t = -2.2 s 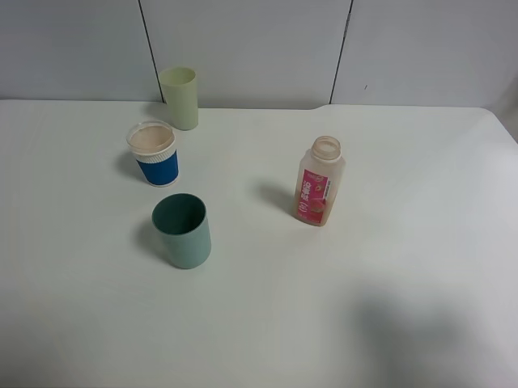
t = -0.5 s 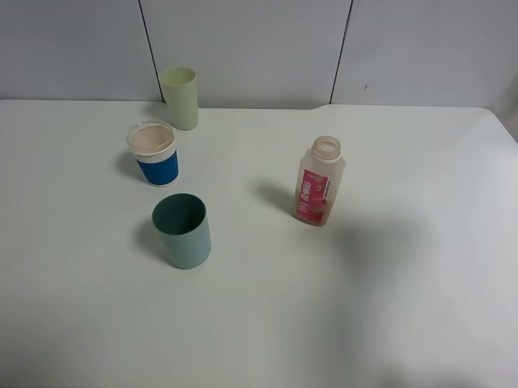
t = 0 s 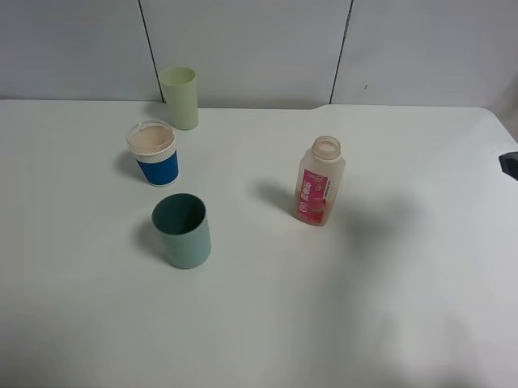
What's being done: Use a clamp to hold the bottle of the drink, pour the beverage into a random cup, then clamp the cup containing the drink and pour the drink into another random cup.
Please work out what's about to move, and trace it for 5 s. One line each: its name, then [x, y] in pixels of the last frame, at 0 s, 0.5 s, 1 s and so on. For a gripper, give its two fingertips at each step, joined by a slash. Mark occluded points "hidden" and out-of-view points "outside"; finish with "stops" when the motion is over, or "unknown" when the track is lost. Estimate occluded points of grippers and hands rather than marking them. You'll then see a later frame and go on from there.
black robot gripper: [499, 157]/[516, 145] [462, 159]/[516, 141] [431, 189]/[499, 157] [411, 190]/[476, 161] [392, 191]/[453, 165] [388, 192]/[448, 165] [374, 202]/[428, 173] [357, 215]/[405, 185] [350, 217]/[395, 183] [338, 227]/[377, 187] [322, 239]/[356, 193]

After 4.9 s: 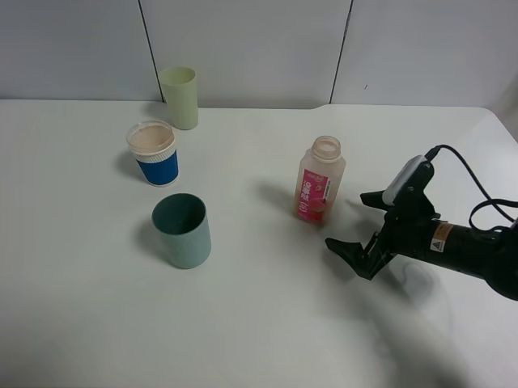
drink bottle with pink label: [319, 183] [319, 183] [319, 183] [319, 183] [319, 183] [319, 183] [317, 183] [315, 183] [329, 160] [354, 117] [390, 85]
black robot gripper: [325, 241]/[360, 196] [311, 232]/[342, 183] [304, 228]/[336, 179] [296, 229]/[329, 179] [290, 228]/[324, 179] [285, 226]/[319, 178] [283, 220]/[313, 179] [291, 206]/[307, 185] [300, 187]/[318, 166] [321, 146]/[340, 127] [355, 122]/[376, 103]

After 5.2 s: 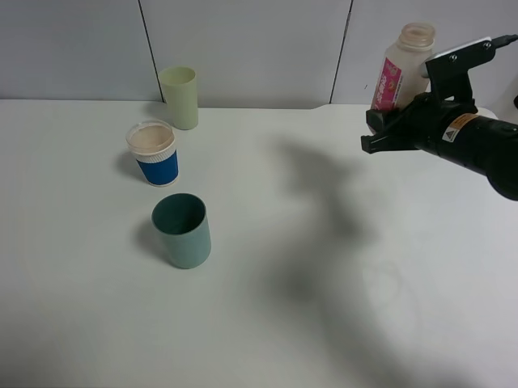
drink bottle with pink label: [402, 75] [403, 43] [398, 31] [377, 15] [334, 29] [306, 47] [280, 61] [254, 90] [236, 104] [212, 125] [208, 139]
black robot gripper: [367, 115]/[387, 95] [374, 86]/[393, 66] [372, 74]/[391, 56] [353, 56]/[373, 39] [315, 67]/[334, 50] [291, 85]/[310, 68] [270, 99]/[289, 81] [251, 125]/[267, 104] [234, 136]/[250, 115] [215, 156]/[229, 132] [214, 167]/[225, 140]

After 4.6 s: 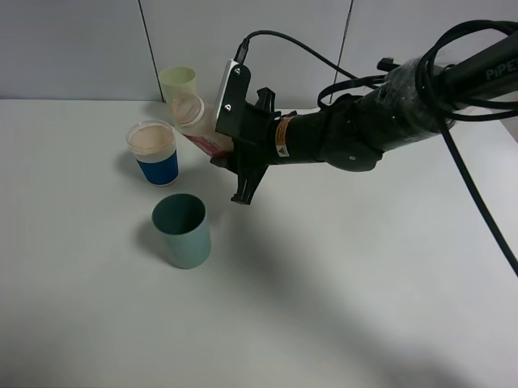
drink bottle with pink label: [206, 130] [208, 141] [210, 151] [204, 161] [206, 166] [207, 166] [208, 166] [207, 167] [203, 162] [198, 154] [199, 158]
black robot gripper: [210, 160]/[224, 136] [215, 168]/[225, 141] [220, 176]/[226, 145] [214, 184]/[218, 152] [218, 185]/[219, 154] [219, 184]/[219, 153] [221, 184]/[219, 153] [221, 183]/[217, 152] [217, 179]/[214, 148] [213, 172]/[210, 140] [215, 174]/[210, 143]

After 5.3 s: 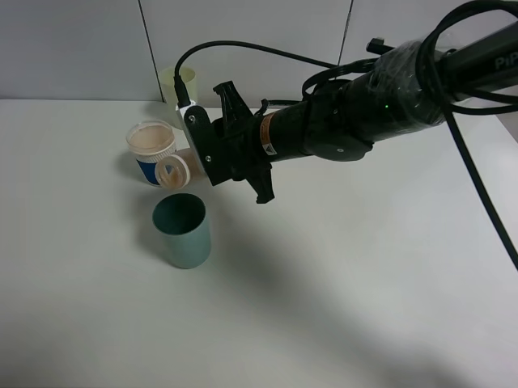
drink bottle with pink label: [199, 160] [201, 163] [203, 165] [203, 165] [201, 165] [190, 166] [188, 171] [191, 171] [195, 171] stops
black robot gripper: [216, 176]/[210, 145] [219, 178]/[211, 148] [221, 179]/[212, 149] [222, 179]/[212, 149] [220, 178]/[210, 149] [209, 179]/[199, 150] [208, 182]/[196, 154] [211, 182]/[198, 154] [216, 181]/[202, 153] stops

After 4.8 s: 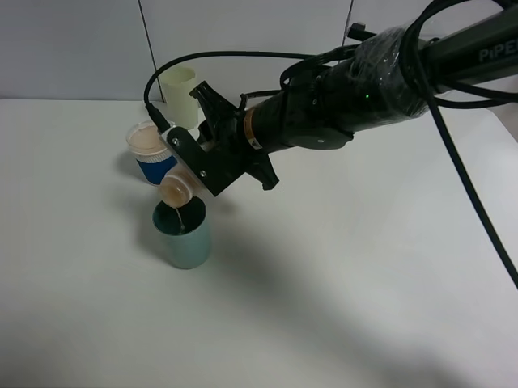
drink bottle with pink label: [197, 169] [200, 168] [201, 168] [201, 168] [199, 160] [196, 148] [193, 141] stops
black robot gripper: [219, 179]/[204, 151] [221, 177]/[205, 150] [223, 176]/[207, 150] [223, 177]/[207, 150] [222, 169]/[205, 142] [219, 156]/[202, 130] [217, 149]/[200, 122] stops

